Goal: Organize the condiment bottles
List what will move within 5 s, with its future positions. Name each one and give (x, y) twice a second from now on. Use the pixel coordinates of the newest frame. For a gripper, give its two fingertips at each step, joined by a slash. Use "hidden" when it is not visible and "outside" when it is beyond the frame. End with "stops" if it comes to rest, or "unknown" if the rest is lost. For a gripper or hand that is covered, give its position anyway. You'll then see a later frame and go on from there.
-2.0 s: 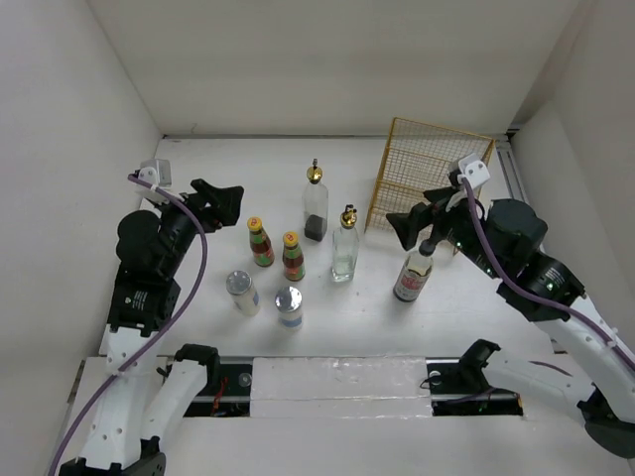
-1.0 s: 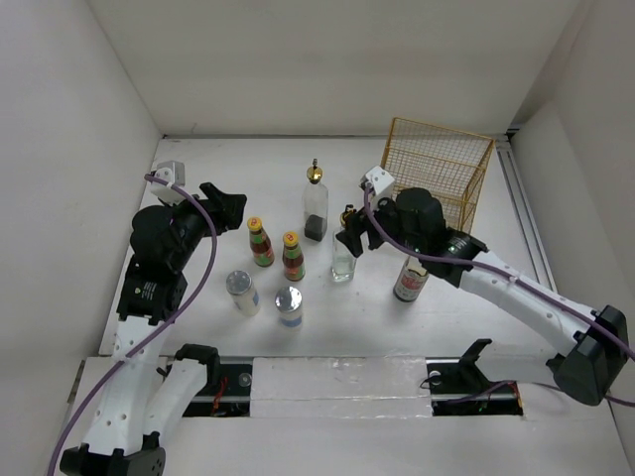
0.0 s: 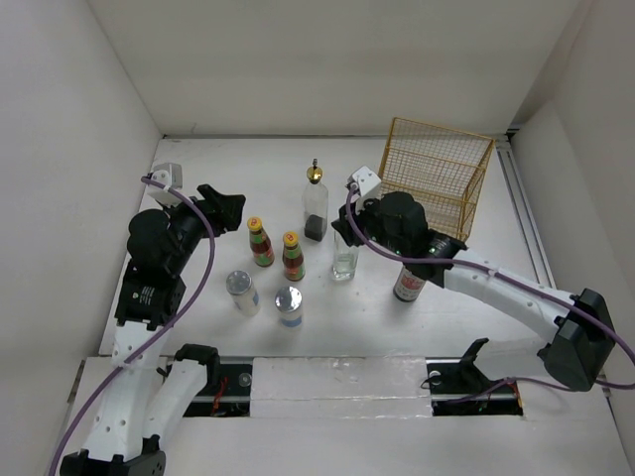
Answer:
empty glass bottle with gold pourer: (345, 248) (358, 220) (396, 155) (421, 116) (424, 119) (420, 119) (425, 103) (413, 136) (410, 148) stops
robot's right gripper: (331, 223)/(342, 214) (338, 216)/(349, 208) (395, 83)/(412, 79) (416, 53)/(432, 50) (417, 58)/(432, 55) (416, 57)/(431, 54) (424, 40)/(438, 37) (403, 109)/(415, 107) (402, 98)/(434, 91) (350, 168)/(367, 156) (307, 204)/(328, 181)

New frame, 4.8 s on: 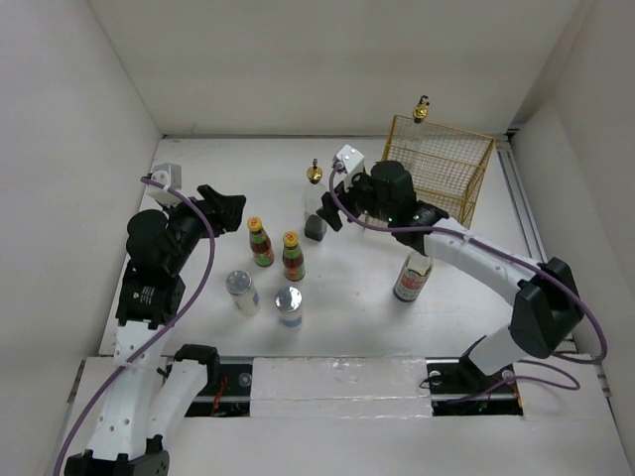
gold-pourer bottle with dark liquid: (316, 205) (316, 205) (323, 196) (396, 149) (448, 113) (451, 114) (451, 123) (450, 119) (451, 118) (449, 130) (442, 155)
robot's right gripper: (317, 211)/(337, 188) (299, 190)/(319, 171) (301, 182)/(311, 174) (391, 77)/(407, 71) (455, 56)/(472, 54) (465, 60)/(481, 61) (473, 65)/(487, 69) (475, 62)/(489, 67) (477, 60)/(492, 65) (469, 77)/(483, 81) (453, 115)/(466, 118)

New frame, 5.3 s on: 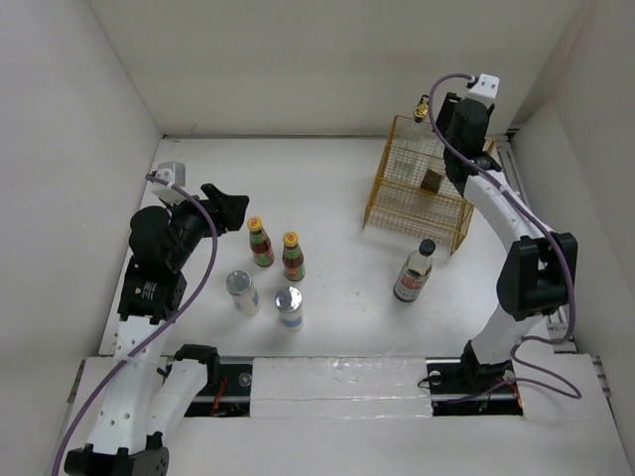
black-capped bottle with red label: (414, 273) (414, 273) (414, 273) (413, 274) (410, 274) (434, 201) (481, 142) (488, 127) (482, 129) (467, 157) (460, 171)
robot's right gripper: (449, 113)/(470, 119) (470, 123)/(470, 123) (432, 225)/(467, 221) (403, 250)/(426, 243) (410, 251)/(422, 249) (450, 154)/(466, 155) (505, 89)/(520, 93) (508, 78)/(523, 81) (504, 79)/(518, 82) (479, 116)/(492, 119) (470, 135)/(482, 138)

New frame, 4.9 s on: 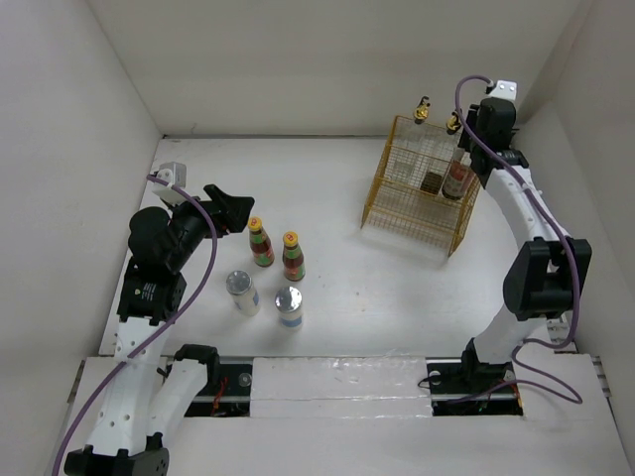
yellow-capped sauce bottle: (293, 258) (293, 258) (293, 258) (293, 258) (293, 256) (314, 237) (405, 161) (405, 170) (400, 183) stops
robot's left gripper: (219, 200)/(251, 197) (220, 200)/(251, 197) (227, 199)/(241, 198) (218, 199)/(244, 196) (217, 199)/(244, 196) (218, 199)/(244, 196) (219, 199)/(245, 196) (219, 199)/(245, 196) (219, 199)/(245, 196) (219, 199)/(245, 196) (218, 198)/(236, 195)
robot's right gripper: (470, 133)/(483, 135) (470, 131)/(488, 135) (482, 107)/(482, 107) (301, 257)/(321, 231) (284, 251)/(297, 234) (303, 230)/(314, 219) (400, 137)/(415, 134) (406, 135)/(421, 133) (394, 163)/(407, 161) (386, 145)/(412, 140) (278, 241)/(297, 215)

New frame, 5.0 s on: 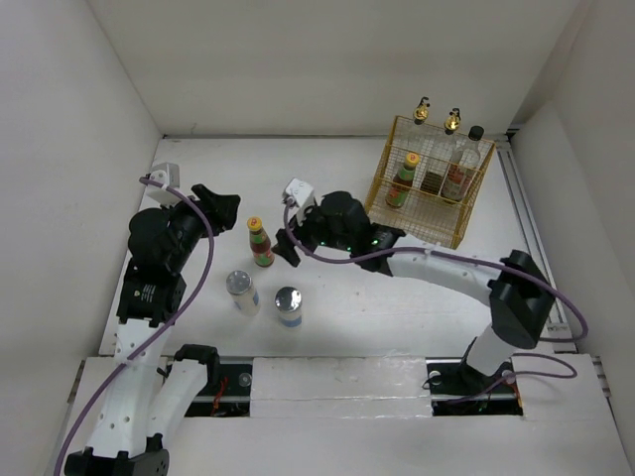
yellow-capped sauce bottle: (260, 244) (261, 244) (287, 233) (438, 167) (451, 162) (433, 178) (421, 191) stops
robot's left gripper: (216, 198)/(235, 195) (202, 199)/(227, 193) (208, 199)/(233, 194) (214, 200)/(239, 195) stops
robot's right gripper: (273, 246)/(291, 220) (247, 236)/(257, 223) (276, 221)/(287, 211) (442, 144)/(459, 144) (454, 131)/(471, 132) (431, 152)/(446, 152) (417, 169)/(431, 169) (432, 149)/(444, 149) (307, 268)/(325, 237) (291, 317)/(304, 282) (278, 316)/(290, 287)

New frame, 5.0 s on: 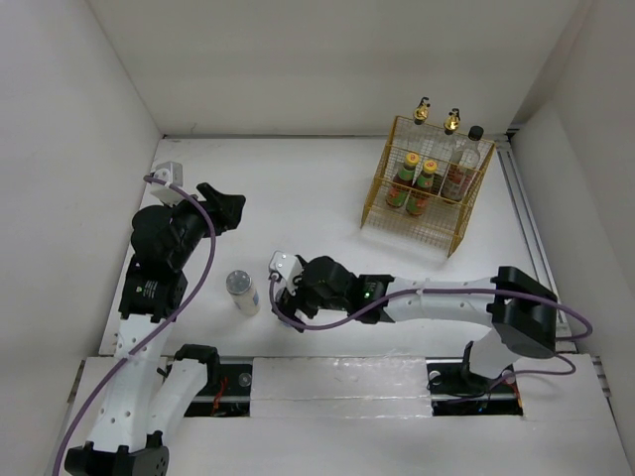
silver-lidded white shaker: (289, 307) (320, 281) (444, 186) (458, 181) (448, 193) (445, 197) (444, 197) (444, 197) (444, 197) (444, 197) hidden
silver-lidded white shaker: (243, 293) (243, 293) (243, 293) (243, 293) (243, 293) (243, 293) (243, 293) (243, 293) (255, 279) (328, 208) (398, 183)
robot's left gripper: (218, 200)/(241, 196) (221, 200)/(244, 197) (224, 200)/(247, 198) (224, 200)/(247, 198) (223, 200)/(247, 198) (221, 200)/(247, 197) (220, 198)/(236, 196) (199, 201)/(236, 192) (197, 201)/(234, 192) (205, 201)/(242, 195) (208, 201)/(245, 196)
robot's right gripper: (278, 317)/(291, 286) (296, 283)/(311, 262) (452, 160)/(480, 164) (461, 156)/(487, 160) (446, 178)/(469, 182) (445, 171)/(474, 178) (322, 226)/(346, 206) (237, 298)/(253, 265) (229, 291)/(240, 270) (326, 185)/(348, 171) (388, 170)/(411, 163)

